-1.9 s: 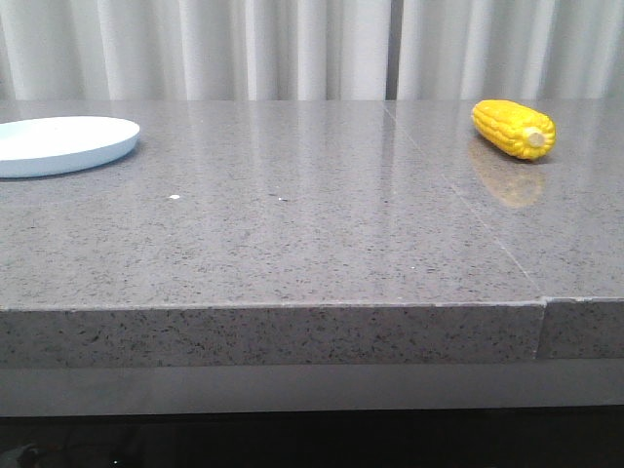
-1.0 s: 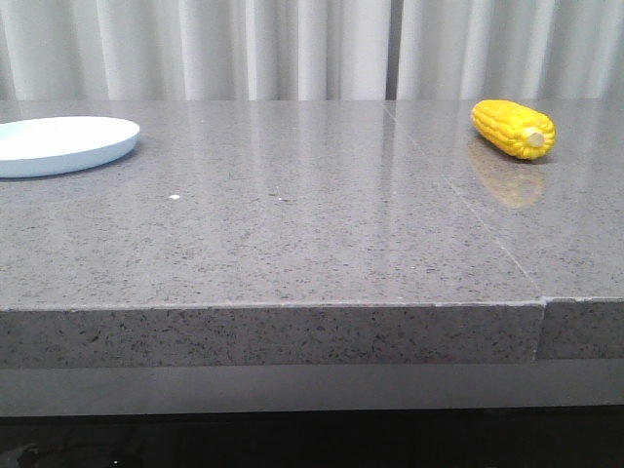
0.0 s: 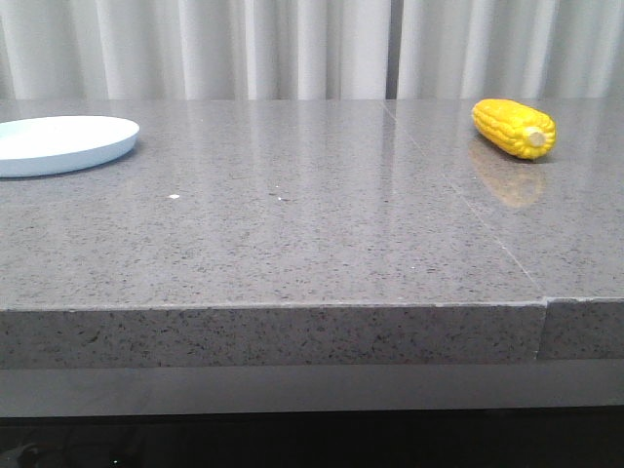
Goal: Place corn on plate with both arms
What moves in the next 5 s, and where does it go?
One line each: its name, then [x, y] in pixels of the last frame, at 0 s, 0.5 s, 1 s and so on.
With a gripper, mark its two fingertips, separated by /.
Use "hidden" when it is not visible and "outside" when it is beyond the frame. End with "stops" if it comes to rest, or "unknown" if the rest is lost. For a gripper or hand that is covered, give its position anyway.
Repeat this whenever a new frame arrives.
light blue plate: [45, 146] [45, 146] [45, 146] [45, 146] [45, 146] [45, 146] [45, 146] [45, 146] [49, 146] [59, 113] [122, 56]
robot's left gripper: outside outside outside outside outside outside outside outside outside outside [39, 6]/[40, 6]

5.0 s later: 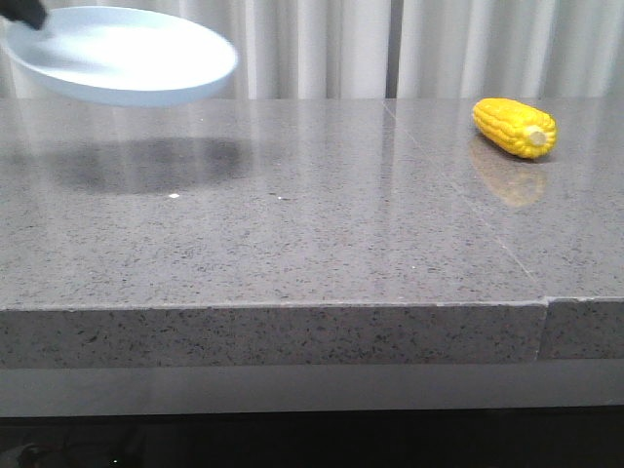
light blue plate: [121, 56] [214, 104] [271, 138] [273, 150] [274, 161] stops
robot's left gripper: [36, 6]/[37, 6] [184, 78]/[185, 78] [185, 102]/[186, 102] [176, 109]/[188, 104] [138, 78]/[180, 68] outside outside outside stops
robot's right gripper: outside outside outside outside outside outside outside outside outside [531, 65]/[601, 67] [491, 103]/[550, 104]

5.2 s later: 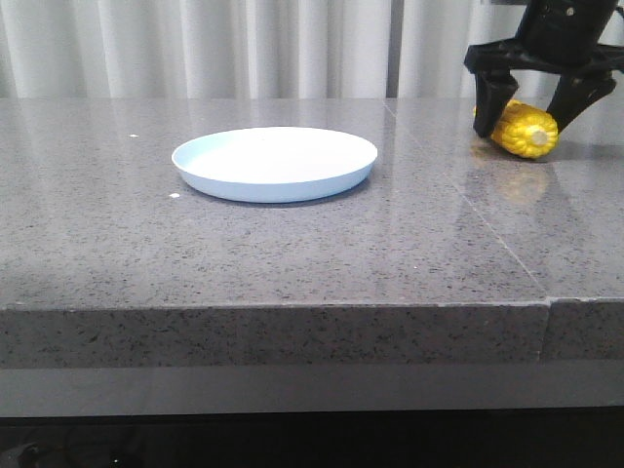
yellow corn cob: [516, 129] [517, 120] [440, 0] [297, 92] [289, 145] [287, 144] [282, 144] stops
robot's right gripper: [486, 122]/[542, 123] [496, 121]/[533, 121] outside [273, 89]/[317, 96] [260, 130]/[323, 137] outside outside outside outside stops

